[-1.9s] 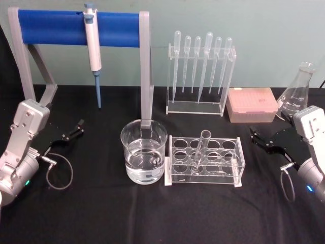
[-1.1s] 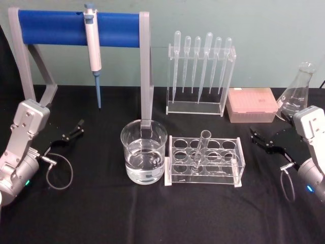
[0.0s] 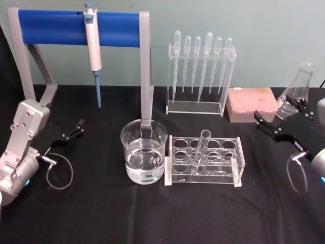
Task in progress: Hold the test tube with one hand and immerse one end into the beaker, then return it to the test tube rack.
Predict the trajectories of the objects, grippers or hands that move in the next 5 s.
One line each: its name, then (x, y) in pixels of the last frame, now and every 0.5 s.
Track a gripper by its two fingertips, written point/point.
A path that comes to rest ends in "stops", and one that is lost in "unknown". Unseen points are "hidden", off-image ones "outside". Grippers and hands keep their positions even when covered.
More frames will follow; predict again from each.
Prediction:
glass test tube: (201, 151) (201, 151) (201, 151) (201, 151) (201, 151) (201, 151) (201, 151) (201, 153) (203, 149) (210, 122) (213, 104)
robot's right gripper: (257, 117)/(287, 100) (254, 146)/(276, 119) (235, 181)/(246, 145) (214, 178)/(224, 143) (199, 169)/(211, 136) (196, 165)/(207, 131) (197, 158)/(205, 137) (201, 152)/(204, 144) (204, 147)/(207, 140) (212, 116)/(216, 109) (215, 95)/(219, 87)

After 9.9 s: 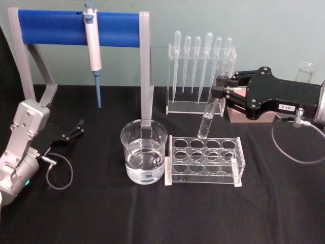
glass test tube: (213, 101) (208, 98) (203, 94) (186, 89) (155, 88) (145, 108) (145, 125) (147, 134) (148, 136) stops
robot's right gripper: (215, 93)/(218, 85) (215, 93)/(218, 85) (214, 93)/(217, 85) (188, 80)/(191, 71) (152, 78)/(156, 70) (143, 102)/(146, 94) (144, 119)/(147, 112) (145, 128)/(148, 121) (146, 131)/(150, 124) stops

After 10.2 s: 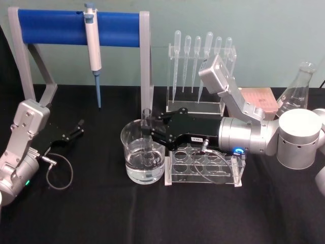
glass test tube: (147, 137) (147, 137) (147, 137) (147, 137) (147, 137) (147, 137) (147, 137) (144, 131) (144, 104) (162, 90) (195, 102)
robot's right gripper: (146, 131)/(149, 125) (146, 131)/(149, 125) (146, 131)/(149, 125) (146, 131)/(149, 125) (146, 131)/(149, 125) (146, 131)/(149, 125) (146, 131)/(149, 125) (143, 125)/(146, 118) (141, 96)/(144, 88) (160, 79)/(164, 71) (199, 95)/(203, 87)

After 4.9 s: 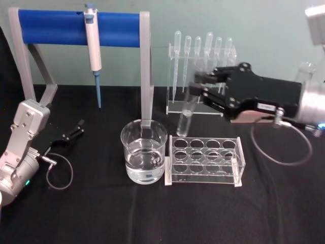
glass test tube: (191, 99) (209, 118) (207, 123) (205, 125) (203, 128) (204, 133) (203, 141) (204, 146) (205, 149) stops
robot's right gripper: (192, 89)/(196, 81) (211, 111)/(214, 102) (209, 117)/(213, 109) (205, 119)/(209, 111) (203, 121)/(207, 114) (203, 128)/(207, 121) (204, 136)/(208, 129) (203, 137)/(207, 131) (199, 137)/(211, 119) (225, 93)/(254, 72) (254, 102)/(289, 95)

